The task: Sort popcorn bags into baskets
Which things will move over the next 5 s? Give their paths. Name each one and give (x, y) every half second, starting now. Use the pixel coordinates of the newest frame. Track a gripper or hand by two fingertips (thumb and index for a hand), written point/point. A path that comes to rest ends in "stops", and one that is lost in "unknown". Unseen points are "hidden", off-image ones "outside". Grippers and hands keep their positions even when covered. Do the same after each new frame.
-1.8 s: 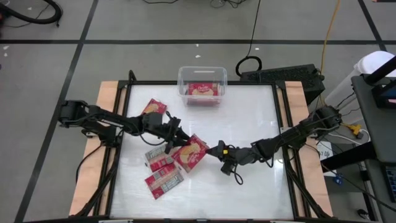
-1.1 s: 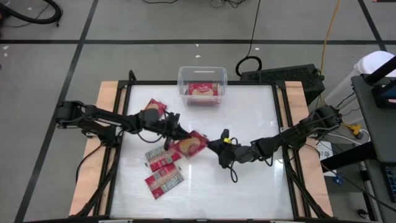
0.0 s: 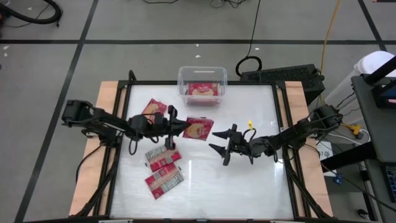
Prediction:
red popcorn bag: (198, 128) (202, 125) (202, 128) (208, 139) (200, 139) (201, 135) (200, 132) (193, 132) (199, 130) (208, 117) (209, 97)
robot's left gripper: (191, 124)/(191, 124) (197, 120)/(197, 120) (194, 117)/(194, 121) (191, 122)/(192, 130) (196, 128)/(196, 138) (196, 133)/(196, 134) (189, 130)/(189, 131) (182, 130)/(182, 130) (186, 131)/(186, 132) (183, 126)/(184, 131) (178, 122)/(180, 127)
robot's right gripper: (209, 143)/(212, 133) (204, 136)/(206, 128) (207, 137)/(207, 136) (220, 146)/(220, 145) (214, 141)/(214, 141) (217, 138)/(217, 136) (214, 141)/(215, 135) (213, 133)/(215, 128) (208, 133)/(208, 130) (214, 124)/(214, 124) (222, 95)/(222, 95)

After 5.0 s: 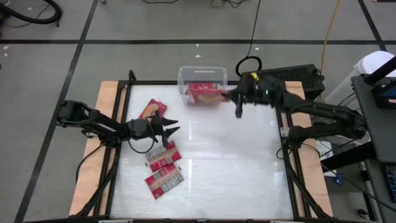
red popcorn bag: (208, 95) (205, 77) (202, 84) (203, 87) stops
red popcorn bag: (152, 113) (152, 113) (152, 113) (152, 113) (152, 113) (152, 113) (152, 113) (152, 113) (153, 113) (162, 115) (177, 115)
robot's left gripper: (178, 122)/(180, 128) (179, 124)/(180, 129) (178, 125)/(180, 130) (178, 125)/(180, 130) (176, 124)/(178, 128) (171, 126)/(173, 131) (158, 130)/(159, 137) (150, 128)/(151, 133) (149, 126)/(149, 127) (167, 125)/(167, 125) (185, 120)/(185, 120)
robot's right gripper: (222, 92)/(222, 92) (215, 73)/(215, 72) (210, 79)/(210, 79) (211, 81)/(212, 79) (208, 88)/(210, 83) (210, 122)/(211, 115) (217, 136)/(217, 129) (217, 137)/(217, 130) (216, 137)/(217, 129) (217, 132)/(219, 125) (201, 133)/(205, 128)

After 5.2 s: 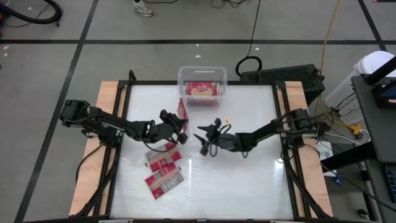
red popcorn bag: (183, 115) (184, 117) (183, 120) (193, 122) (204, 124) (211, 120) (209, 106) (202, 84) (200, 82) (201, 84) (202, 86)
robot's left gripper: (187, 120)/(187, 120) (189, 122)/(189, 122) (191, 125)/(191, 125) (186, 125)/(188, 129) (176, 118)/(179, 122) (178, 121)/(180, 125) (177, 124)/(179, 129) (176, 131)/(178, 135) stops
robot's right gripper: (194, 133)/(197, 127) (186, 128)/(191, 120) (186, 126)/(188, 121) (193, 126)/(194, 125) (210, 129)/(210, 129) (222, 123)/(222, 122) (221, 106)/(221, 106) (212, 82)/(212, 82) (207, 80)/(207, 80) (209, 85)/(209, 85) (211, 82)/(213, 78)

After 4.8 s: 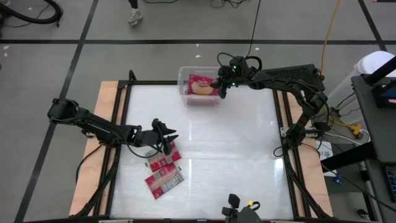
red popcorn bag: (163, 156) (163, 156) (163, 156) (163, 156) (163, 156) (163, 156) (164, 156) (169, 152) (177, 145) (183, 138) (185, 134)
robot's left gripper: (176, 131)/(178, 136) (176, 131)/(178, 136) (169, 141)/(170, 146) (163, 158)/(162, 163) (156, 165)/(153, 176) (153, 164)/(151, 173) (153, 163)/(151, 170) (157, 163)/(157, 163) (169, 153)/(169, 153) (172, 140)/(172, 140) (174, 138)/(174, 138)
robot's right gripper: (210, 85)/(211, 83) (213, 82)/(215, 75) (216, 125)/(214, 116) (220, 141)/(219, 133) (223, 145)/(222, 137) (222, 144)/(222, 136) (222, 142)/(222, 134) (221, 141)/(222, 133) (211, 144)/(212, 136) (197, 144)/(198, 135) (196, 138)/(197, 128)

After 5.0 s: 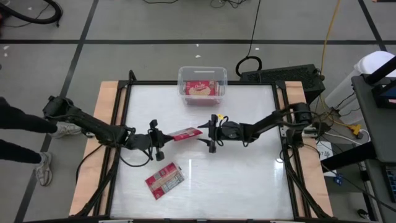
red popcorn bag: (185, 134) (185, 134) (191, 134) (198, 133) (198, 132) (198, 131) (198, 128) (196, 122) (191, 99) (200, 80) (201, 81)
human hand: outside outside outside (28, 120)/(28, 126) (31, 106)/(31, 112) (33, 98)/(32, 104) outside outside outside outside outside
robot's left gripper: (174, 138)/(174, 138) (175, 138)/(175, 138) (172, 129)/(174, 136) (177, 128)/(180, 139) (187, 127)/(189, 137) (191, 128)/(192, 134) (192, 129)/(192, 130) (187, 122)/(187, 123) (181, 98)/(181, 99) (191, 76)/(191, 76) (194, 76)/(195, 77)
robot's right gripper: (196, 138)/(197, 128) (194, 134)/(195, 131) (199, 133)/(199, 133) (209, 132)/(209, 132) (209, 133)/(209, 132) (209, 132)/(209, 131) (209, 131)/(209, 129) (214, 123)/(216, 117) (219, 134)/(220, 129) (221, 139)/(222, 133) (222, 139)/(222, 133)

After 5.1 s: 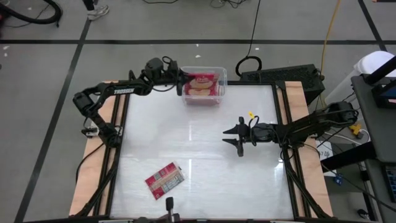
red popcorn bag: (165, 181) (165, 181) (165, 181) (165, 181) (165, 181) (166, 177) (166, 174) (167, 172) stops
robot's left gripper: (194, 76)/(195, 77) (192, 76)/(193, 78) (186, 73)/(188, 76) (176, 119)/(176, 122) (168, 155)/(167, 159) (164, 169)/(162, 181) (158, 177)/(156, 184) (158, 170)/(157, 175) (154, 179)/(149, 189) (153, 181)/(150, 187) (154, 180)/(153, 181)
robot's right gripper: (222, 139)/(222, 133) (222, 139)/(222, 133) (222, 141)/(223, 135) (223, 145)/(224, 139) (214, 158)/(214, 152) (213, 168)/(212, 161) (209, 158)/(210, 151) (209, 156)/(209, 149) (208, 151)/(209, 145) stops

